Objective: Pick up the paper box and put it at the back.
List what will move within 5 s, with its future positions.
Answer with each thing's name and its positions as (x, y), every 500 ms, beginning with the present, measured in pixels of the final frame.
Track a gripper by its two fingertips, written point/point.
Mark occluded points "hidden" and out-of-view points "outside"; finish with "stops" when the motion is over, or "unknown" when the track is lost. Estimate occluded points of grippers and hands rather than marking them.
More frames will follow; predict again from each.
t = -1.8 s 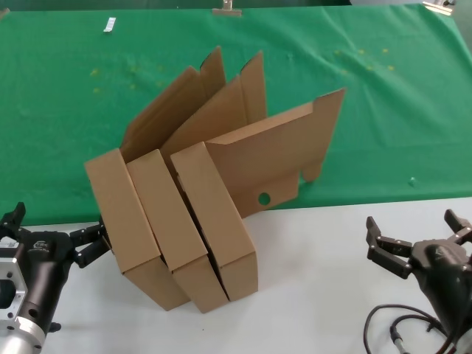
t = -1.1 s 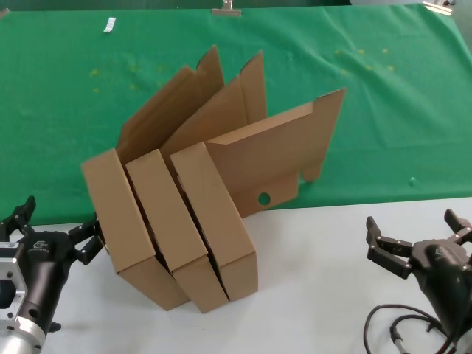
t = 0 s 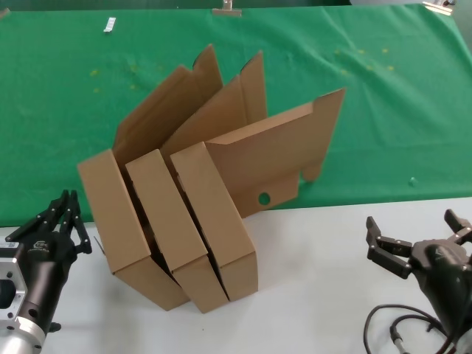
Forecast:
robot's left gripper: (73, 210)/(85, 211) (77, 210)/(82, 210) (74, 210)/(84, 210) (62, 212)/(95, 213) (45, 216)/(107, 218) (36, 219)/(113, 221) stops
robot's right gripper: (369, 225)/(447, 215) (369, 225)/(447, 215) (369, 225)/(447, 215) (369, 225)/(447, 215) (369, 225)/(447, 215) (368, 225)/(446, 215) (387, 172)/(464, 155) (343, 161)/(398, 103) (342, 317)/(343, 235) outside/(280, 282) outside/(244, 289)

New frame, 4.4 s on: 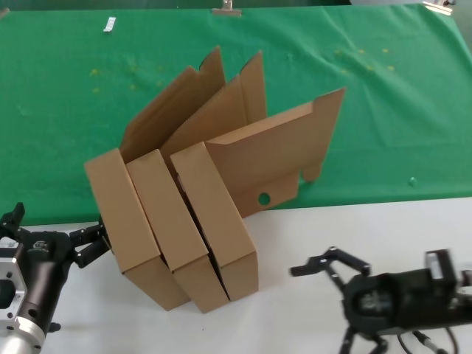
brown cardboard box: (247, 186) (247, 186) (247, 186) (247, 186) (247, 186) (251, 184) (256, 182) (272, 176) (339, 67) (351, 8) (376, 25)
robot's right gripper: outside/(295, 275) outside/(244, 290) (298, 348)/(289, 288) (253, 333)/(249, 305) (278, 309)/(277, 288) (245, 302)/(244, 273) (243, 291)/(242, 274) (251, 279)/(251, 272) (285, 149)/(286, 143) (335, 59)/(337, 53) (366, 92)/(367, 86)

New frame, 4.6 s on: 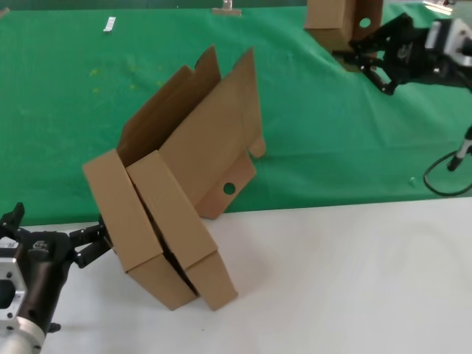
brown cardboard box: (350, 0) (383, 31) (416, 61) (426, 78) (395, 80) (383, 82) stops
robot's right gripper: (337, 60)/(339, 54) (383, 96)/(383, 91) (436, 147)/(436, 142) (417, 163)/(417, 158) (378, 161)/(379, 151) (373, 147)/(379, 121) (380, 94)/(416, 49) (415, 92)/(465, 94) (428, 134)/(464, 154) (406, 162)/(455, 174) (390, 186)/(449, 192)

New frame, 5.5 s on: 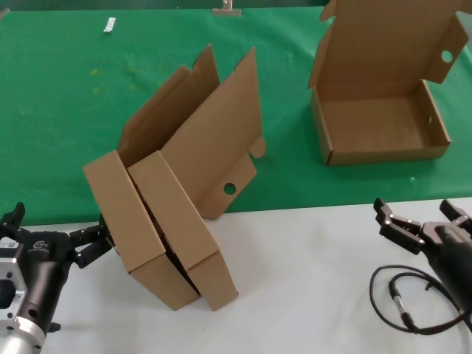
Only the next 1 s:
robot's right gripper: (379, 205)/(445, 204) (371, 219)/(444, 213) (368, 224)/(445, 216)

